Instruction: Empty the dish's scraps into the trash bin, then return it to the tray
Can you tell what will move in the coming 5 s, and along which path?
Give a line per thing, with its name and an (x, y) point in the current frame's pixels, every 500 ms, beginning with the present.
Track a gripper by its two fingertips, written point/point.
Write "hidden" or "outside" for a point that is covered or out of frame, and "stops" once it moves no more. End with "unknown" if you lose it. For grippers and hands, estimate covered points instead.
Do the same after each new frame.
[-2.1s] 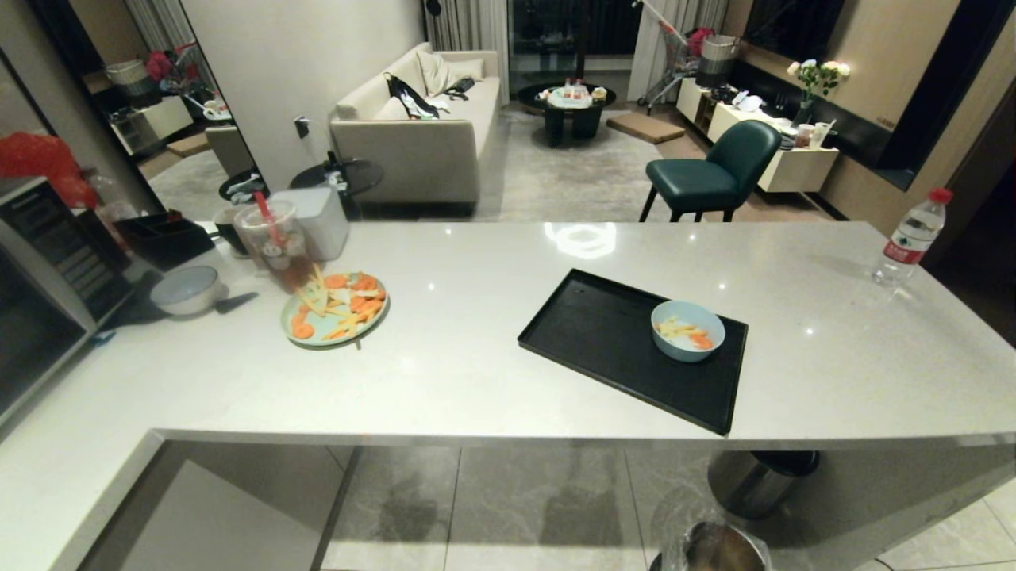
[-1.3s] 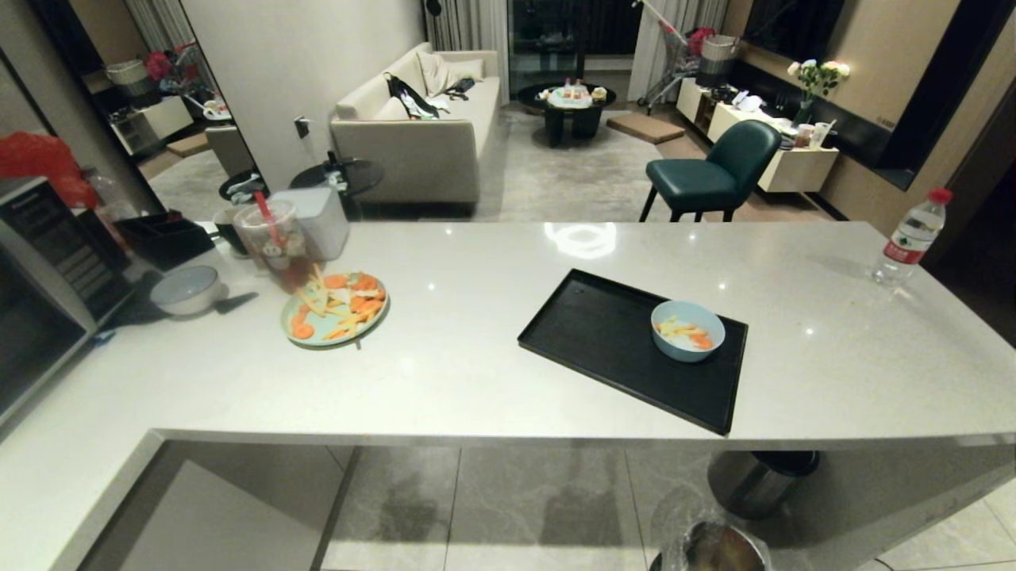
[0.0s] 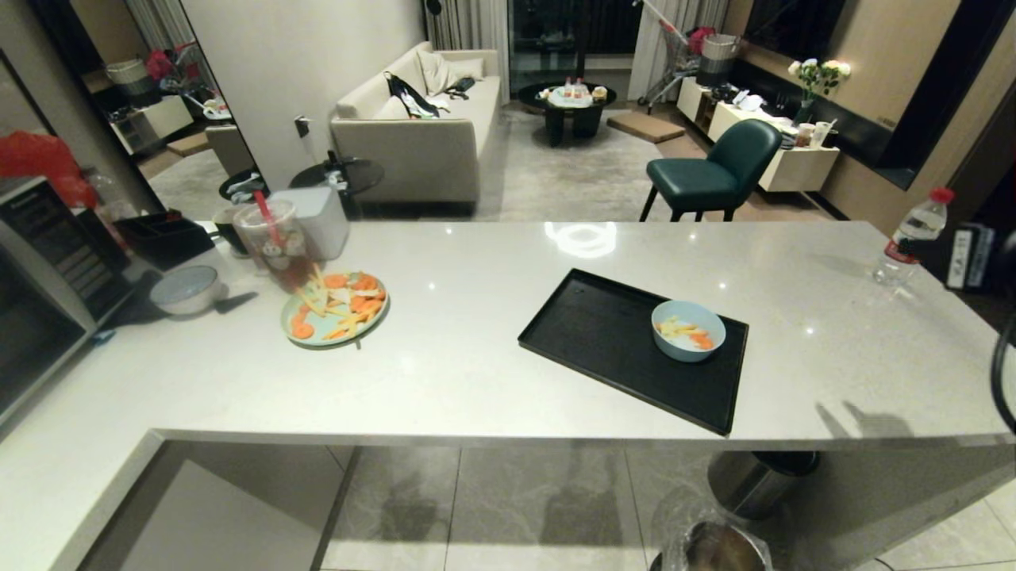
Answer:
light blue bowl: (687, 330) (687, 330) (687, 330) (687, 330) (687, 330) (687, 330) (687, 330) (682, 334) (684, 332) (694, 326) (718, 335)
orange and yellow food scraps: (686, 335) (686, 335) (686, 335) (686, 335) (686, 335) (686, 335) (685, 334) (678, 338) (679, 337) (689, 330) (710, 341)
robot's right gripper: (902, 238)/(936, 239) (789, 254)/(846, 263) (737, 302)/(797, 319) (709, 306)/(767, 327) (687, 312)/(744, 336) (678, 324)/(734, 349) (689, 335)/(719, 349) (703, 342)/(705, 343) (708, 341)/(709, 342) (719, 331)/(721, 331) (742, 328)/(744, 329)

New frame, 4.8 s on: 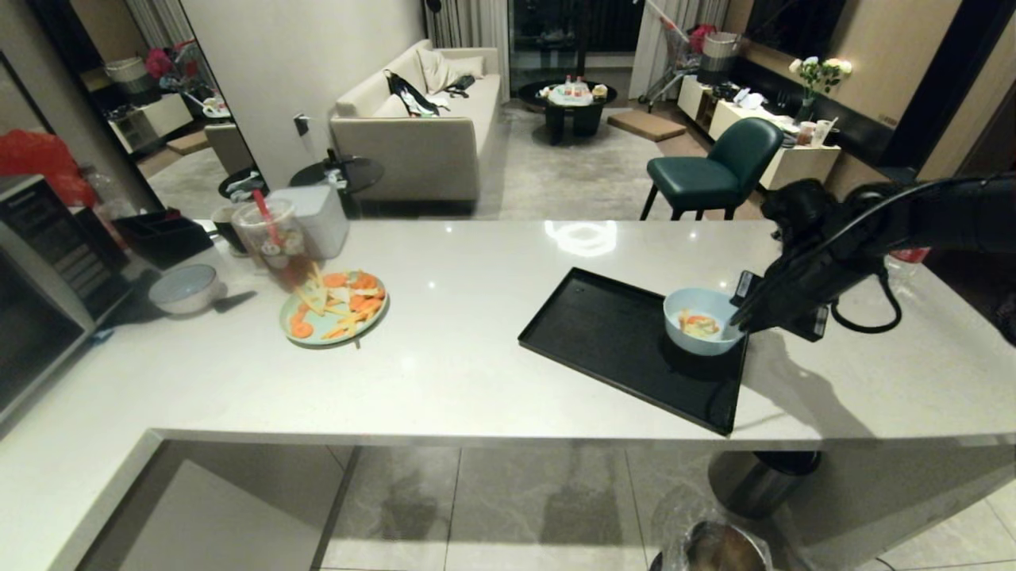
light blue bowl: (703, 322) (739, 355) (796, 426) (854, 499) (904, 563) stops
orange and yellow food scraps: (697, 325) (730, 364) hidden hidden hidden hidden hidden hidden hidden hidden hidden
robot's right gripper: (732, 325)/(734, 326) (771, 352)/(774, 353) (894, 471)/(897, 472) outside outside outside outside stops

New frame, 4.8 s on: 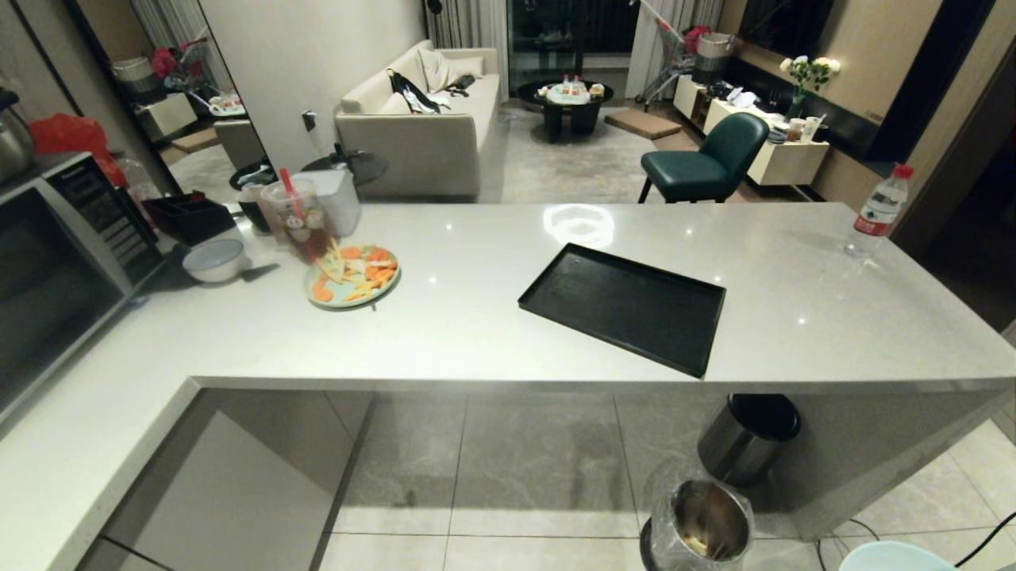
orange and yellow food scraps: hidden hidden hidden (827, 566) hidden hidden hidden (845, 568) (850, 567) (854, 566) hidden

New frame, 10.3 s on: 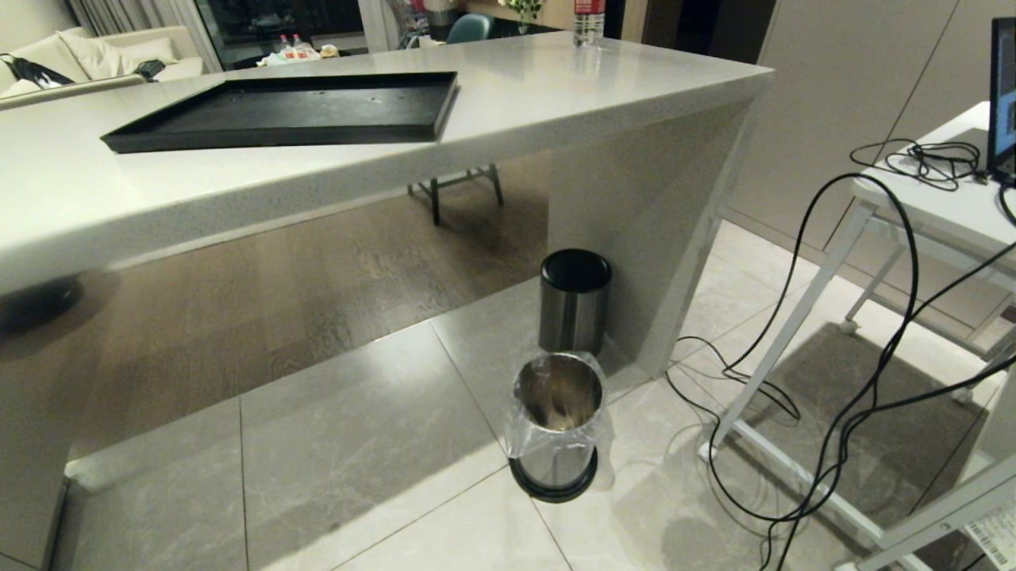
light blue bowl: hidden hidden hidden hidden hidden hidden hidden hidden hidden (897, 552) (844, 413)
orange and yellow food scraps: hidden hidden hidden hidden hidden hidden hidden hidden hidden (868, 554) (819, 417)
robot's right gripper: outside outside outside outside outside outside outside outside outside (957, 568)/(961, 569) (904, 400)/(907, 401)

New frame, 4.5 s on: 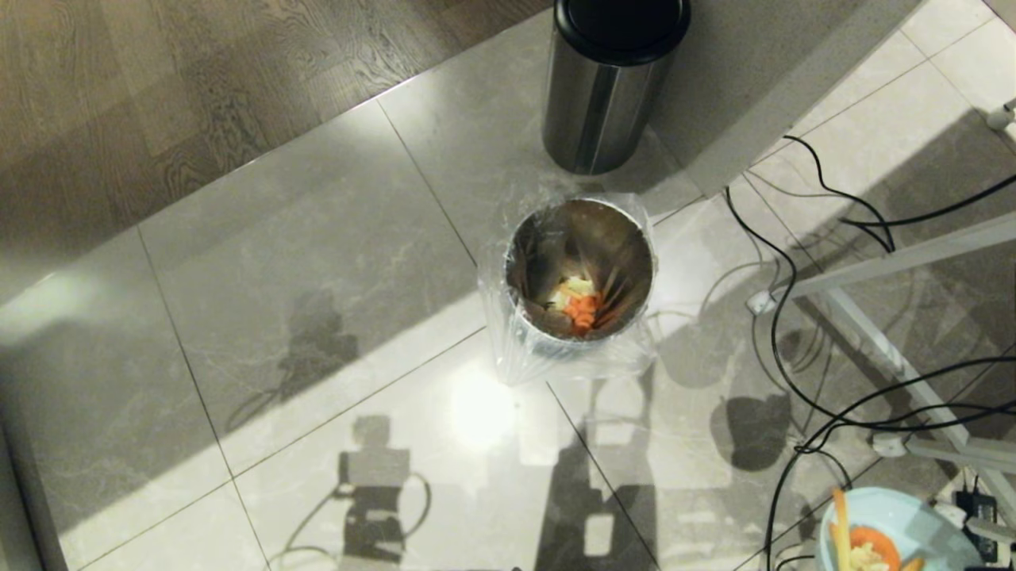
light blue bowl: (897, 552) (840, 403) (783, 254) (743, 216) (654, 189) (624, 177) (607, 148) (595, 156) (592, 181) (622, 181) (624, 159)
orange and yellow food scraps: (868, 554) (815, 408) (762, 262) (728, 225) (641, 197) (612, 181) (597, 149) (585, 158) (576, 187) (607, 193) (611, 179)
robot's right gripper: (955, 560)/(958, 560) (900, 387)/(903, 387) (835, 245)/(838, 245) (800, 198)/(803, 198) (708, 160)/(711, 160) (669, 141)/(672, 139) (664, 92)/(667, 90) (658, 86)/(662, 82) (649, 117)/(652, 113) (685, 124)/(688, 120) (690, 99)/(693, 95)

